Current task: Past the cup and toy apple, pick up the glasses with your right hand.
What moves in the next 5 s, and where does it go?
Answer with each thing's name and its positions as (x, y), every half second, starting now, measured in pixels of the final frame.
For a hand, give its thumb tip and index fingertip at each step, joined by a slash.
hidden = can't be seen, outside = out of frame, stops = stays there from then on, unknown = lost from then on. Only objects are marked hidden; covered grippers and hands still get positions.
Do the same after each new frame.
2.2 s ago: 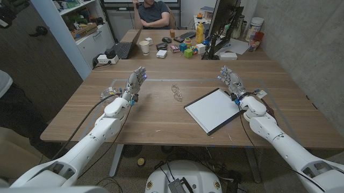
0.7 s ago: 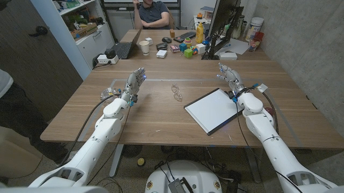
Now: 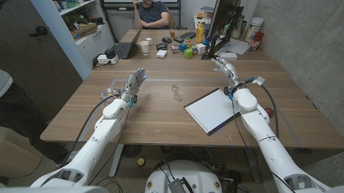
right robot hand: (214, 70)/(212, 59) (208, 63)/(204, 56) (198, 57)/(199, 52) (190, 53)/(196, 46) (182, 54)/(192, 42) (175, 57)/(185, 43) (171, 62)/(181, 47) (169, 66)/(180, 51) (169, 69)/(179, 54) (168, 73)/(178, 58) (167, 77)/(176, 62)

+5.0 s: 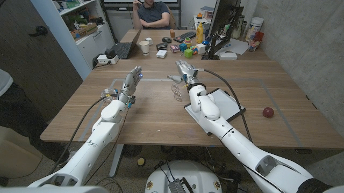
right robot hand: (167, 77)/(176, 62) (167, 79)/(175, 65) (167, 82)/(175, 67) (168, 84)/(175, 69) (168, 88)/(174, 73) (168, 91)/(172, 77) (167, 93)/(171, 80) (167, 94)/(171, 83) (168, 95)/(171, 86) (169, 93)/(171, 87) (170, 91)/(170, 86)

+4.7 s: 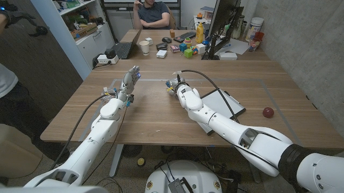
clear-framed glasses: (176, 92) (177, 91) (177, 90) (177, 87) (177, 82) (177, 77) (177, 73) (177, 69) (178, 66) (179, 64) (181, 62)
right robot hand: (169, 93)/(171, 87) (170, 90)/(170, 85) (171, 88)/(168, 83) (171, 84)/(167, 80) (172, 80)/(167, 76) (173, 76)/(167, 71) (173, 70)/(167, 65) (174, 66)/(168, 60) (174, 61)/(169, 55) (174, 57)/(170, 50) (175, 53)/(170, 46)

